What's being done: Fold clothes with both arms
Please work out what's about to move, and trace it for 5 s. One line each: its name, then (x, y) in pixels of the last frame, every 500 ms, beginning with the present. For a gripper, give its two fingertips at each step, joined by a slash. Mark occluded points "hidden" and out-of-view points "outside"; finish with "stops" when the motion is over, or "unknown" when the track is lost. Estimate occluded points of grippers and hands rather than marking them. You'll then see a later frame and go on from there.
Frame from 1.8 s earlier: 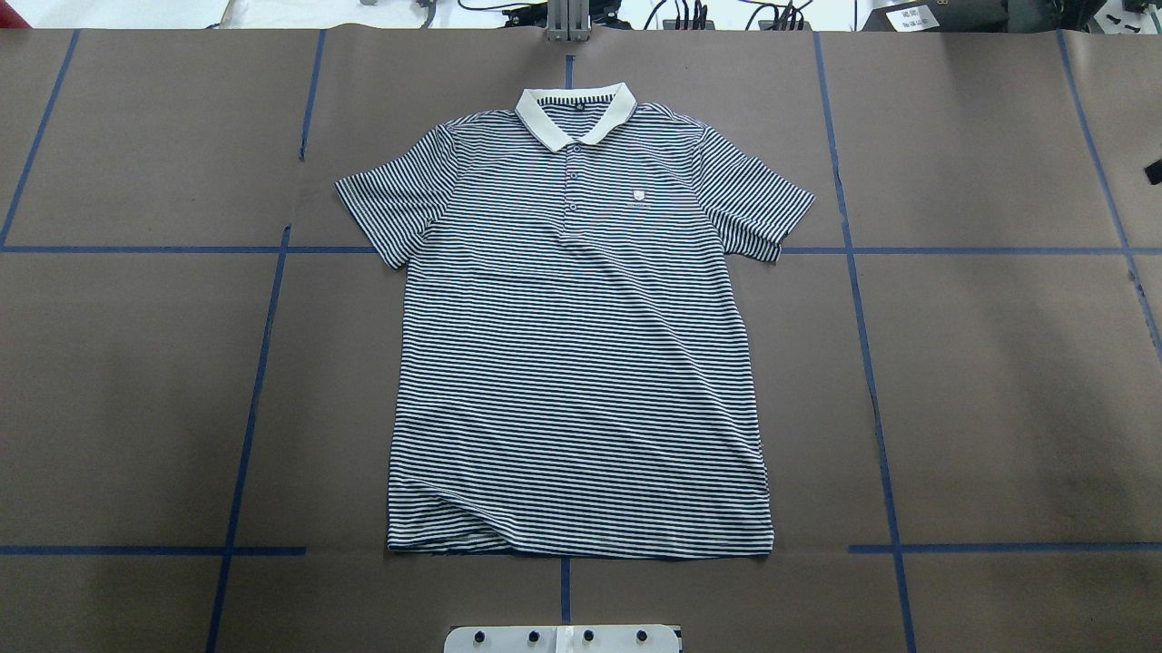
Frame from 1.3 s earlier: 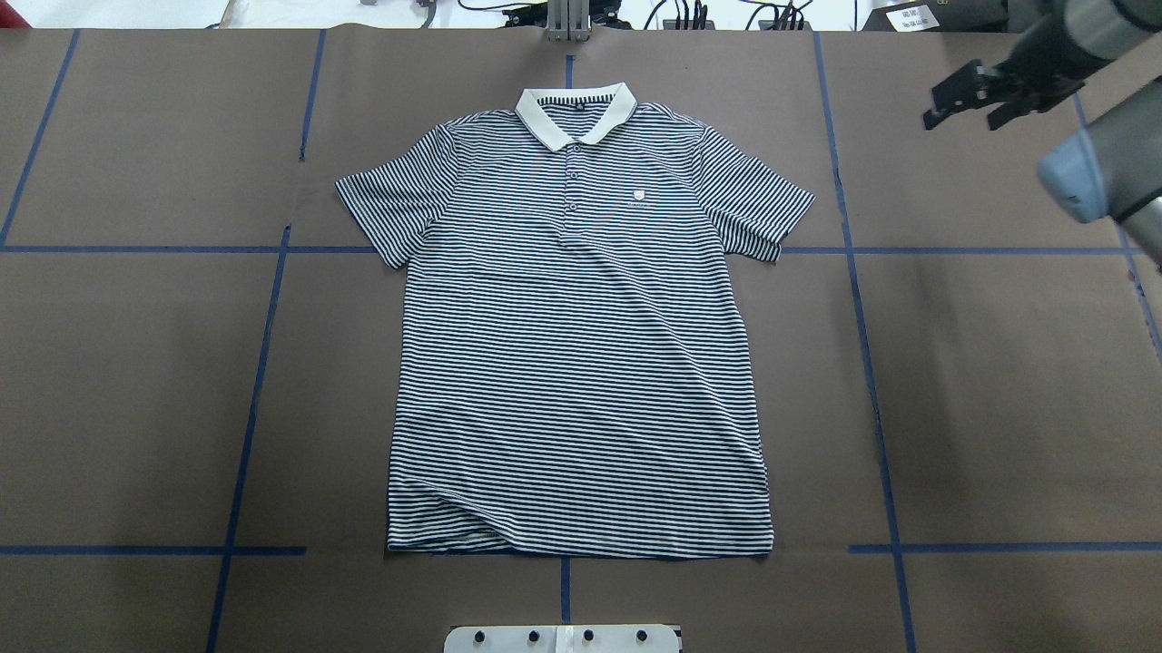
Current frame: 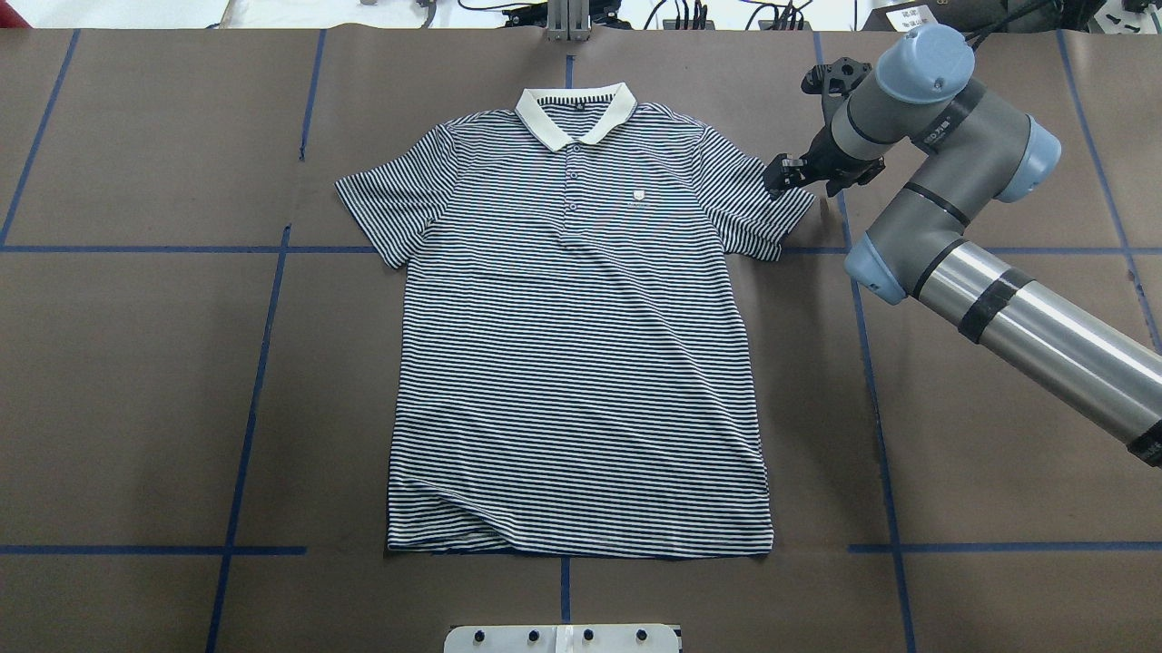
robot's left gripper: outside outside outside outside outside outside outside/(44, 100) (180, 151)/(247, 142) (291, 182)/(352, 167) (320, 190)/(377, 177) (330, 194)/(374, 184)
robot's right gripper: (772, 195)/(825, 191) (785, 198)/(812, 196) (784, 189)/(785, 189) (732, 184)/(734, 184) (629, 164)/(630, 163) (609, 162)/(635, 158) (636, 150)/(695, 141) (712, 159)/(775, 150) (774, 182)/(836, 173) (788, 188)/(849, 179) (787, 186)/(849, 180)

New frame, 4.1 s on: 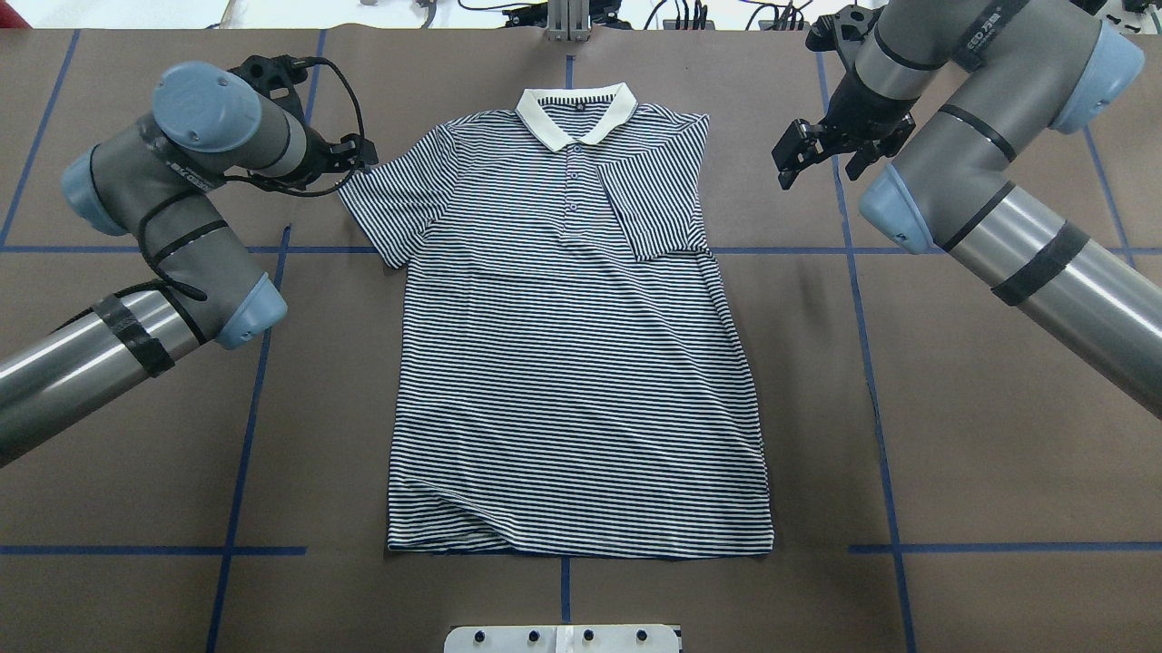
robot's left gripper: (303, 184)/(362, 169) (321, 192)/(377, 180) (337, 193)/(371, 186) (362, 183)/(363, 183) (444, 183)/(445, 183) (498, 172)/(499, 172) (512, 165)/(514, 163) (504, 175)/(552, 148) (462, 218)/(524, 190) (423, 266)/(492, 243) (423, 273)/(493, 251)
robot's right gripper: (782, 185)/(843, 176) (788, 187)/(849, 179) (787, 187)/(849, 180) (789, 188)/(851, 181) (791, 188)/(853, 181) (807, 184)/(870, 178) (820, 194)/(880, 187) (821, 199)/(881, 196) (776, 283)/(841, 289) (729, 430)/(798, 440) (739, 494)/(809, 503)

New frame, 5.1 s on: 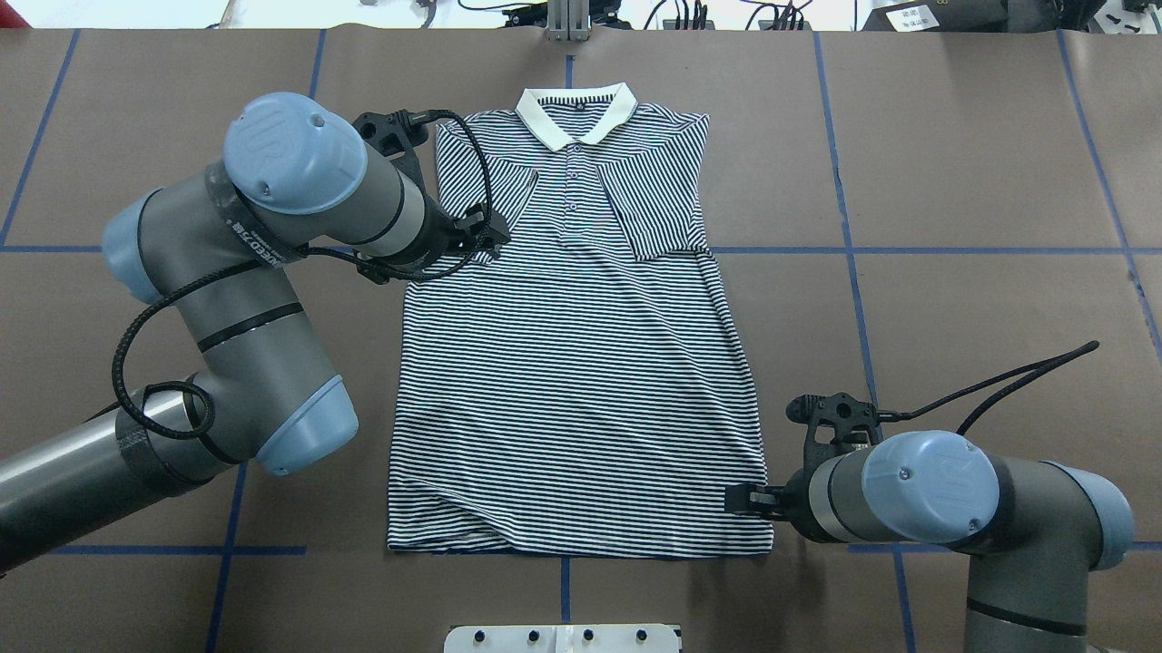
robot's left gripper: (424, 273)/(493, 251) (424, 273)/(493, 251) (426, 272)/(496, 250) (425, 273)/(495, 251) (422, 281)/(491, 259) (377, 397)/(446, 367) (370, 519)/(439, 484) (365, 552)/(431, 517) (371, 556)/(424, 527) (398, 544)/(401, 542) (397, 544)/(398, 543)
robot's right gripper: (738, 505)/(809, 513) (727, 540)/(797, 547) (731, 547)/(793, 553) (755, 543)/(772, 545) (762, 533)/(764, 533) (753, 522)/(755, 522) (747, 516)/(749, 516) (746, 513)/(748, 513) (747, 511)/(748, 511) (747, 508)/(748, 509) (757, 510)/(759, 510)

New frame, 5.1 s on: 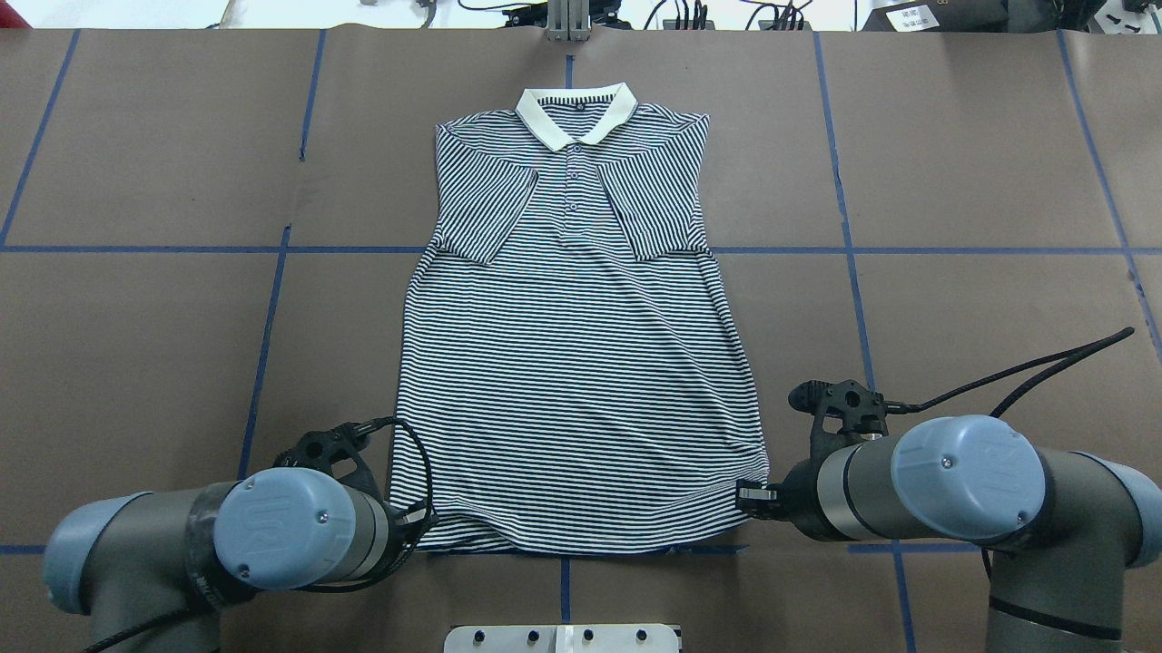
striped polo shirt: (577, 337) (565, 393) (562, 387) (559, 320) (554, 290) (550, 266) (551, 259) stops
robot's left gripper: (381, 551)/(382, 550) (359, 621)/(361, 620) (375, 603)/(376, 602) (381, 428)/(383, 428) (372, 269)/(374, 268) (368, 191)/(369, 190) (374, 184)/(375, 184) (386, 177)/(387, 176) (385, 177)/(418, 160) (377, 179)/(435, 149) (393, 190)/(451, 154)
robot's right gripper: (766, 519)/(768, 519) (787, 585)/(789, 586) (769, 520)/(771, 520) (748, 319)/(750, 319) (738, 206)/(740, 206) (713, 158)/(715, 158) (710, 136)/(711, 136) (692, 133)/(693, 133) (676, 147)/(702, 148) (668, 210)/(728, 216) (698, 319)/(758, 326)

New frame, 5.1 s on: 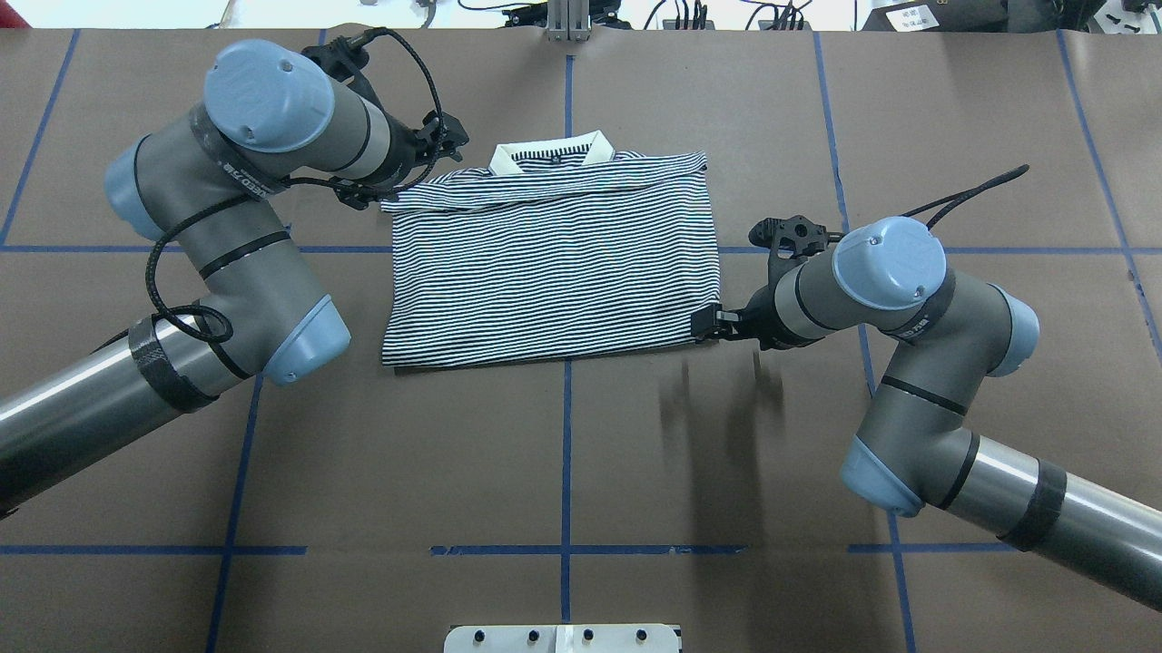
striped polo shirt: (554, 258) (554, 258) (554, 258) (555, 259) (586, 286) (634, 347) (682, 407) (704, 435) stops
robot's left gripper: (396, 192)/(454, 156) (394, 194)/(452, 158) (388, 198)/(445, 162) (386, 199)/(444, 163) (390, 196)/(448, 160) (404, 206)/(463, 169) (428, 250)/(490, 215) (449, 391)/(510, 352) (459, 480)/(516, 439) (466, 484)/(521, 444) (482, 479)/(529, 444)
robot's right gripper: (698, 334)/(758, 340) (689, 329)/(744, 334) (685, 320)/(729, 324) (706, 327)/(710, 327) (747, 362)/(749, 362) (830, 509)/(833, 509) (834, 574)/(854, 573) (808, 479)/(874, 484) (791, 437)/(857, 444) stops

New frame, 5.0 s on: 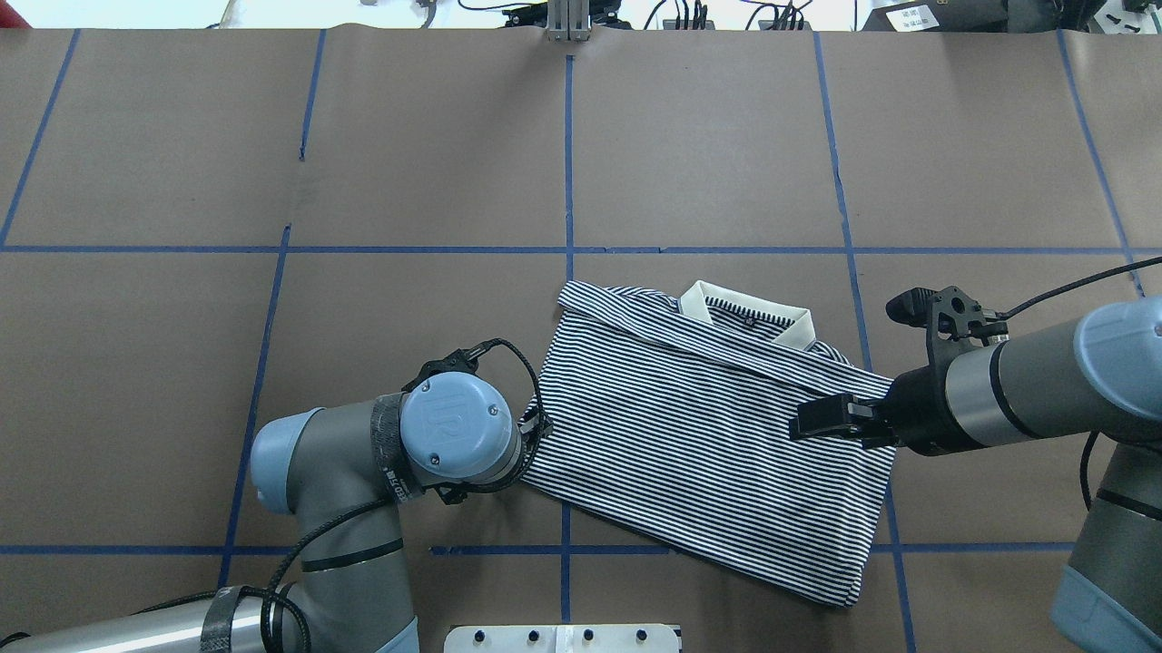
striped polo shirt: (704, 435) (704, 434) (694, 427) (645, 396) (596, 356) (568, 313) (556, 301) stops
robot's left gripper: (482, 479)/(529, 444) (498, 467)/(514, 455) (497, 431)/(499, 430) (445, 311)/(447, 310) (467, 199)/(468, 198) (481, 131)/(483, 131) (469, 119)/(498, 105) (441, 123)/(498, 97) (387, 148)/(451, 125) (376, 155)/(443, 134) (380, 162)/(447, 140)
robot's right gripper: (791, 430)/(857, 438) (792, 430)/(859, 438) (794, 428)/(860, 436) (794, 425)/(860, 433) (796, 416)/(862, 425) (789, 412)/(855, 421) (773, 391)/(838, 401) (704, 344)/(773, 353) (625, 355)/(696, 358) (585, 383)/(654, 377) (607, 402)/(674, 390)

